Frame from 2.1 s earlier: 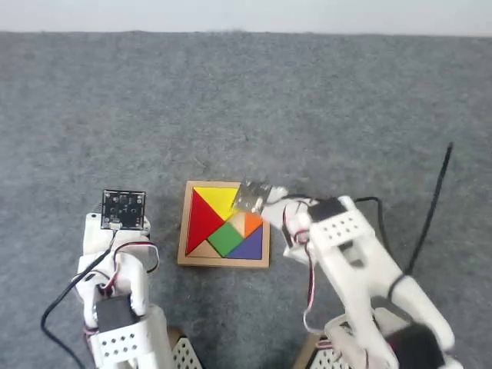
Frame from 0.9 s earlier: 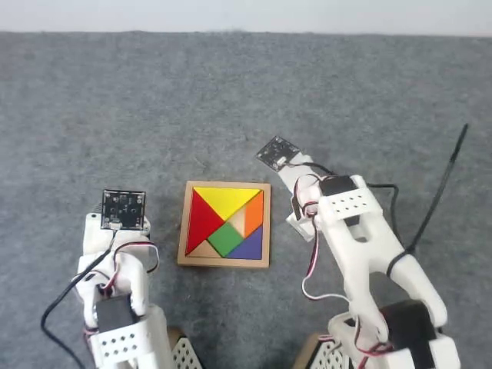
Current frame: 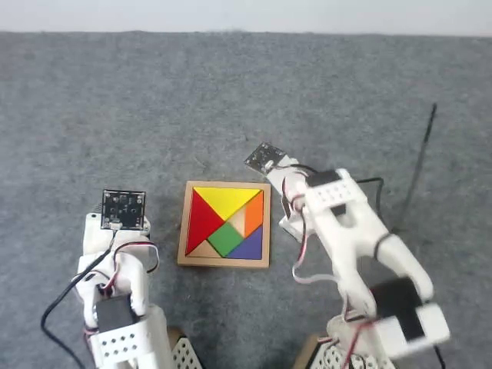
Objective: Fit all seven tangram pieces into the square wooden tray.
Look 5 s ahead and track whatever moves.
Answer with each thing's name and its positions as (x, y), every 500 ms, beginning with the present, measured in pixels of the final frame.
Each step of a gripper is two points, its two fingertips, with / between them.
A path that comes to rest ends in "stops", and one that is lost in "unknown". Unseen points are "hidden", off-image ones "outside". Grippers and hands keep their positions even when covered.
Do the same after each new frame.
right gripper: (301, 225)/(310, 214) (301, 223)/(312, 211) (301, 223)/(312, 211) (304, 223)/(315, 211) (316, 219)/(331, 206) (296, 217)/(315, 206) (290, 217)/(311, 207) (287, 218)/(309, 208) (289, 215)/(310, 206) (293, 213)/(310, 205) (296, 212)/(310, 205)

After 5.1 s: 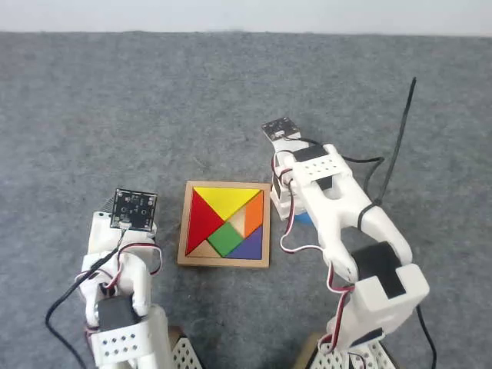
small blue triangle tangram piece: (304, 214) hidden hidden (238, 221) hidden (238, 221) stops
left gripper: (121, 197)/(128, 198) (121, 197)/(128, 198) (121, 197)/(128, 198) (121, 197)/(128, 198) (121, 197)/(128, 198) (121, 197)/(128, 198) (120, 197)/(128, 198) (120, 198)/(128, 199) (130, 229)/(137, 230) (134, 241)/(141, 242) (134, 241)/(141, 242)
right gripper: (296, 211)/(311, 205) (272, 215)/(286, 208) (248, 218)/(261, 210) (234, 220)/(248, 212) (232, 221)/(248, 212) (264, 201)/(282, 193) (283, 190)/(302, 184) (279, 195)/(298, 188) (279, 188)/(297, 182) (278, 182)/(294, 178) (274, 176)/(287, 174)

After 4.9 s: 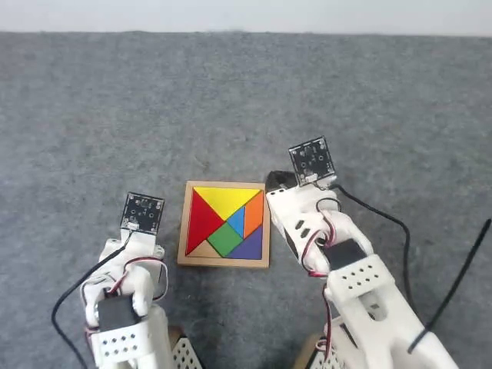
right gripper: (275, 176)/(289, 174) (268, 176)/(278, 174) (254, 201)/(264, 198) (261, 217)/(270, 214) (277, 217)/(286, 215) (291, 231)/(301, 228) (294, 240)/(304, 237) stops

